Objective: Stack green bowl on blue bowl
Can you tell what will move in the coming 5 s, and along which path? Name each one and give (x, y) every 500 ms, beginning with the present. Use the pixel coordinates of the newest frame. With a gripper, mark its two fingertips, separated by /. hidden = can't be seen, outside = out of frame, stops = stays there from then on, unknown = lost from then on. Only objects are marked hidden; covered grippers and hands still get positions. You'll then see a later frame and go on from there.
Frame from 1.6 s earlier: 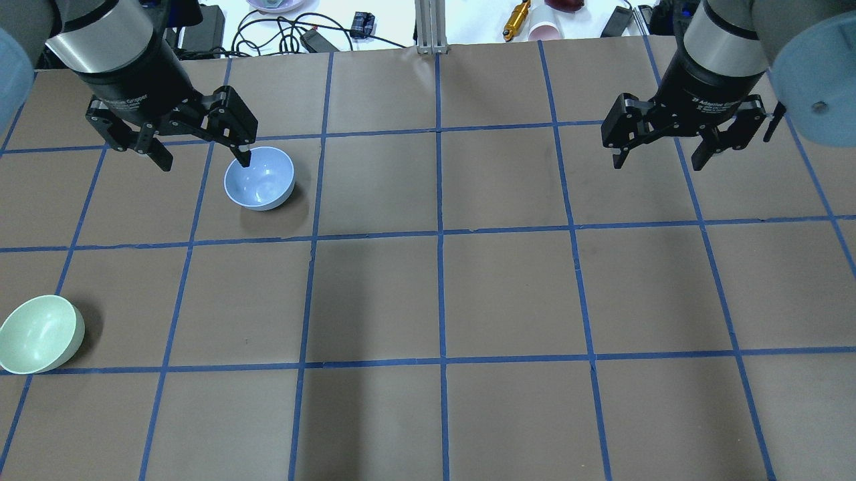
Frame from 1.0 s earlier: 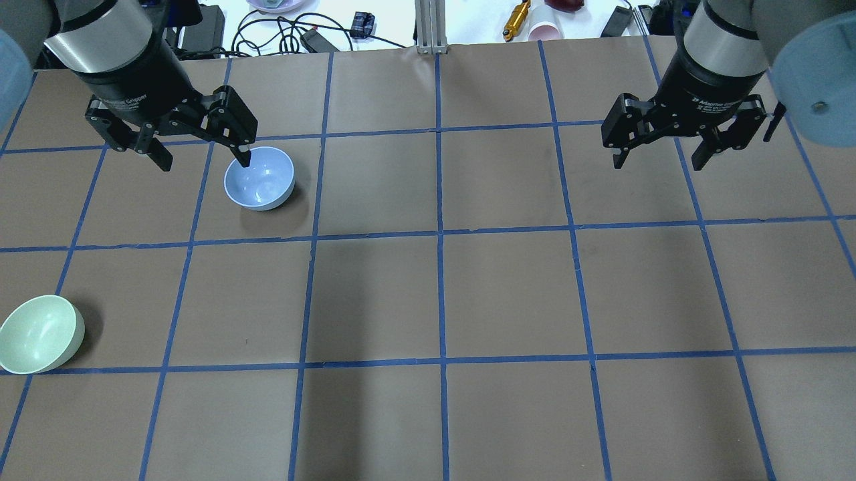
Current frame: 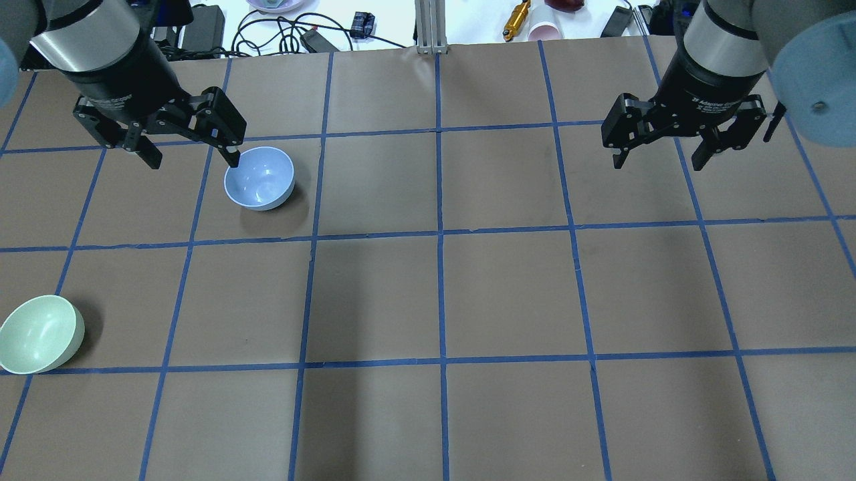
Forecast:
robot's left gripper: (158, 164)/(228, 162) (86, 175)/(155, 167) (15, 211)/(79, 197) outside/(28, 261) outside/(7, 302) outside/(12, 322) outside/(30, 334) outside/(37, 342) (7, 349)/(44, 345) (17, 351)/(45, 347) (31, 350)/(40, 349)

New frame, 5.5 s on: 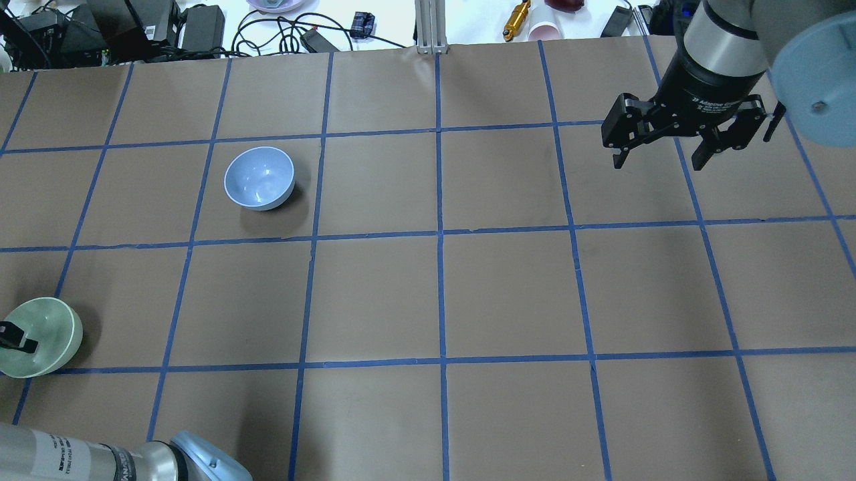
green bowl: (37, 337) (41, 337) (34, 321) (25, 293) (57, 233) (129, 162) (194, 134) (220, 135) (230, 143) (240, 152) (241, 157)
robot's left gripper: (29, 349)/(37, 349) (29, 347)/(35, 346) (20, 336)/(23, 336) (4, 305)/(7, 305) (25, 243)/(29, 243) (108, 182)/(111, 181) (177, 153)/(180, 151) (205, 158)/(208, 156) (219, 170)/(222, 168) (225, 176)/(227, 174) (223, 179)/(226, 177)

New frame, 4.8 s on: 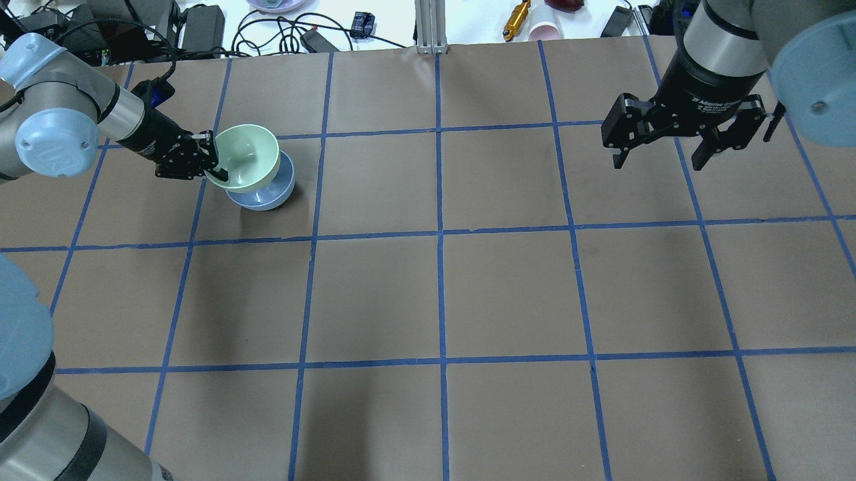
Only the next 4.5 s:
green bowl: (242, 158) (239, 156) (240, 154) (240, 154) (250, 167) (254, 174) stops
robot's left gripper: (225, 180)/(228, 178) (222, 177)/(225, 176) (222, 175)/(225, 174) (223, 175)/(226, 173) (210, 178)/(234, 163) (199, 161)/(239, 140) (180, 127)/(234, 114) (185, 122)/(251, 112) (178, 148)/(249, 138) (177, 150)/(248, 141)

